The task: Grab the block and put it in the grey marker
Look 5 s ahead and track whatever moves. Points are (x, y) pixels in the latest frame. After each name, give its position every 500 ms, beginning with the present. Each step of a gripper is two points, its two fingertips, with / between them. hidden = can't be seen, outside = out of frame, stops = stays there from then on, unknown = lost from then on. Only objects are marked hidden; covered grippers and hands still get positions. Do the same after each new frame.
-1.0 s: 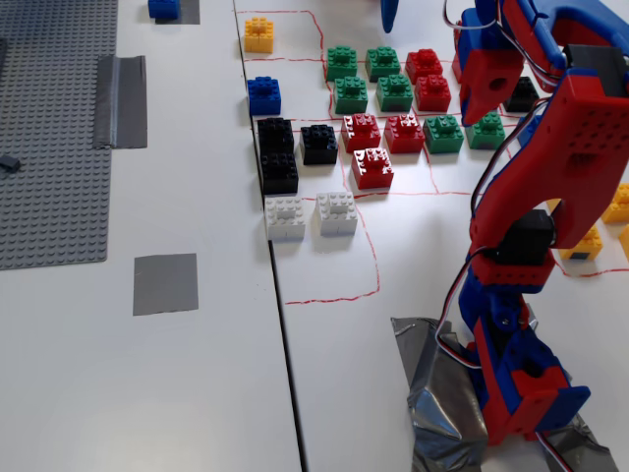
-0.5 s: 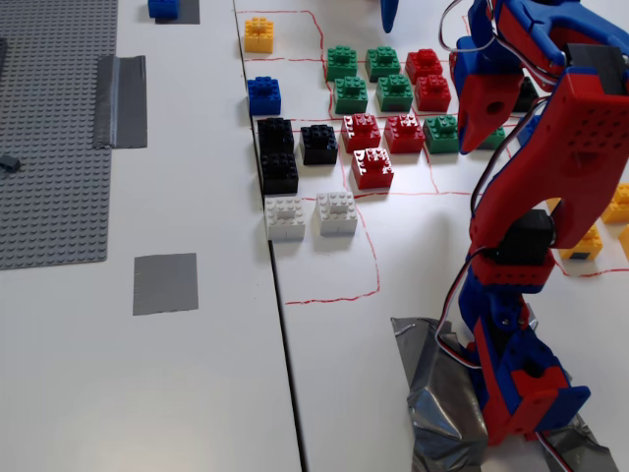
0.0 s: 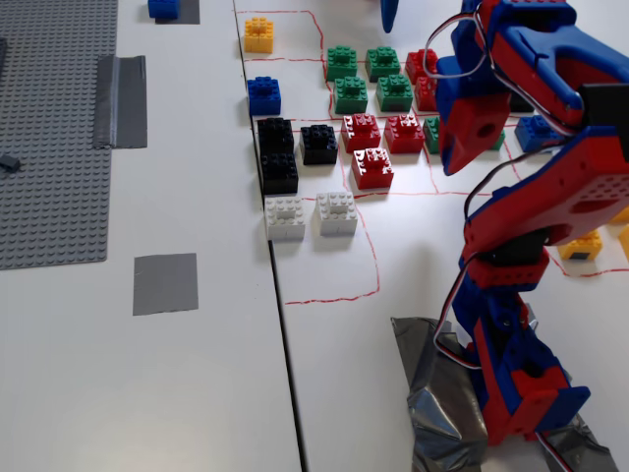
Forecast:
white lego block: (337, 213) (337, 213) (337, 213) (337, 213) (337, 213) (339, 211) (336, 188) (302, 158) (227, 184) (176, 246) (172, 260)
red and blue gripper: (447, 165)/(447, 175) (385, 184)/(385, 196) (357, 202)/(359, 233) (339, 188)/(340, 231) (338, 193)/(342, 234) (339, 198)/(343, 230) (333, 176)/(345, 206) (291, 146)/(319, 175) (207, 176)/(254, 196) (151, 245)/(204, 251) (147, 259)/(198, 264)

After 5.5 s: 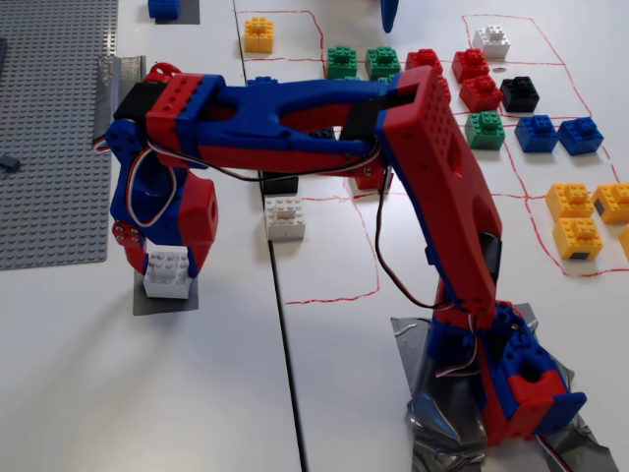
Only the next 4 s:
red and blue gripper: (143, 273)/(193, 276) (140, 274)/(190, 276) (137, 276)/(195, 280) (100, 246)/(185, 257) (151, 186)/(203, 195) (241, 119)/(249, 126) (335, 82)/(340, 90) (418, 57)/(422, 65) (460, 78)/(463, 86)

